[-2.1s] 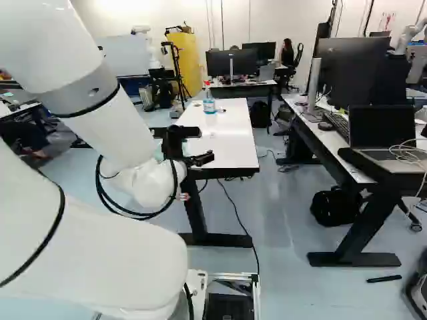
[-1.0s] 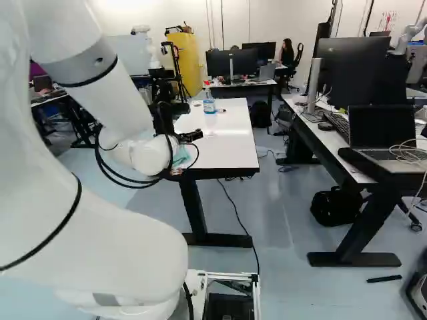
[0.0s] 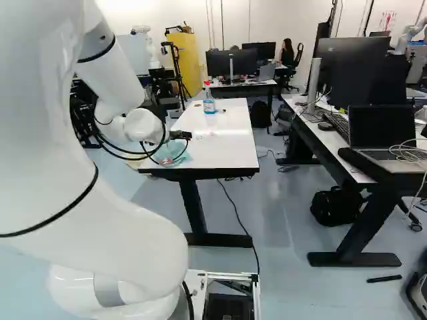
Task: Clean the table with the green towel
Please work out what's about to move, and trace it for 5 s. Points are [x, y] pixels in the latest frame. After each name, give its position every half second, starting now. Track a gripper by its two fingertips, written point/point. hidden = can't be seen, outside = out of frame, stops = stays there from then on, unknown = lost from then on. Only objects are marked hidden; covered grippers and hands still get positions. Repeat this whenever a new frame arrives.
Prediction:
green towel: [172, 153] [172, 153] [172, 153] [172, 153] [172, 153] [173, 152] [174, 151] [176, 148] [182, 140] [188, 133] [194, 131]
black two-finger gripper: [153, 136]/[191, 136] [151, 140]/[188, 140] [150, 147]/[186, 142] [151, 145]/[185, 141] [154, 150]/[186, 145] [161, 147]/[183, 144] [167, 144]/[179, 142] [174, 140]/[177, 139] [181, 131]/[184, 129] [187, 125]/[191, 123] [193, 122]/[196, 121]

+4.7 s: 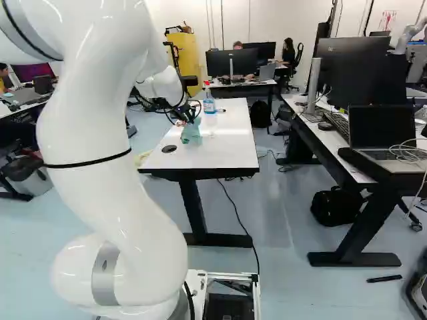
green towel: [191, 131] [195, 130] [196, 134] [196, 138] [196, 139] [197, 139] [199, 139] [202, 139] [207, 138] [212, 136] [214, 134]
black two-finger gripper: [190, 123]/[193, 122] [194, 121]/[197, 120] [195, 126]/[199, 125] [196, 132]/[199, 130] [196, 134]/[199, 133] [197, 135]/[200, 134] [201, 135]/[204, 134] [206, 135]/[209, 134] [211, 134]/[214, 133] [216, 132]/[219, 131] [216, 130]/[220, 129]

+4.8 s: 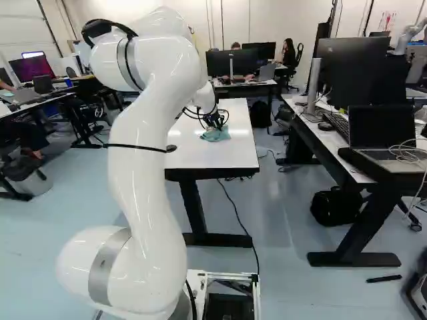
green towel: [216, 135] [212, 133] [208, 132] [203, 134] [197, 136] [197, 137] [204, 137] [212, 136] [214, 135] [212, 133] [211, 131]
black two-finger gripper: [219, 131]/[222, 129] [213, 129]/[216, 127] [207, 128]/[210, 126] [201, 130]/[205, 128] [196, 132]/[199, 131] [198, 133]/[201, 132] [206, 133]/[210, 132] [215, 133]/[218, 131] [216, 131]/[220, 130] [213, 129]/[216, 128] [209, 127]/[213, 126]

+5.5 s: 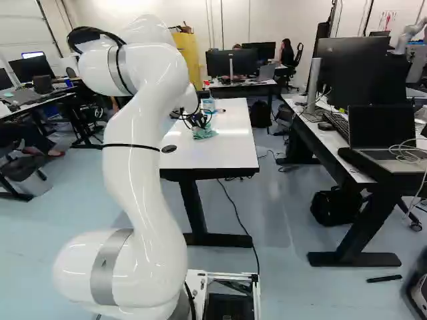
green towel: [204, 133] [199, 136] [198, 139] [198, 141] [197, 141] [196, 141] [196, 140] [196, 138] [197, 134] [201, 128] [206, 124]
black two-finger gripper: [202, 129]/[205, 128] [197, 132]/[201, 131] [198, 135]/[202, 134] [199, 136]/[203, 135] [198, 135]/[201, 133] [197, 134]/[200, 132] [197, 132]/[200, 130] [196, 129]/[200, 128] [197, 125]/[200, 124] [200, 120]/[204, 119] [205, 117]/[208, 116]

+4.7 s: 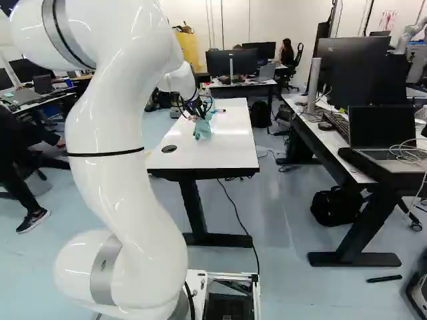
green towel: [203, 126] [207, 123] [209, 122] [210, 123] [211, 126] [211, 128] [211, 129] [211, 130] [212, 130] [212, 131] [207, 134]
black two-finger gripper: [202, 119]/[206, 117] [207, 116]/[210, 115] [208, 115]/[212, 113] [209, 116]/[213, 115] [210, 120]/[214, 119] [211, 124]/[214, 122] [211, 126]/[214, 124] [212, 127]/[215, 125] [213, 127]/[217, 126] [214, 128]/[217, 127] [207, 131]/[211, 129]

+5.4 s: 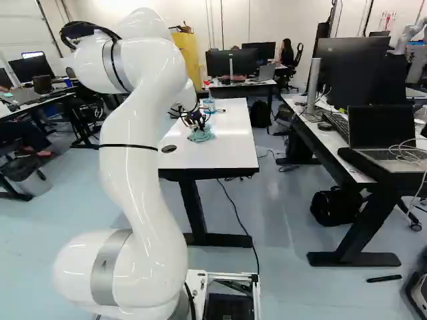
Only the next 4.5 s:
green towel: [201, 135] [195, 134] [199, 132] [206, 131] [214, 132] [213, 135] [206, 137] [198, 137] [194, 138] [192, 135]
black two-finger gripper: [201, 131]/[204, 130] [195, 131]/[199, 129] [201, 129]/[204, 127] [209, 129]/[212, 127] [217, 129]/[220, 127] [213, 131]/[217, 129] [206, 132]/[209, 131] [198, 133]/[201, 132] [194, 133]/[197, 132] [192, 127]/[196, 126]

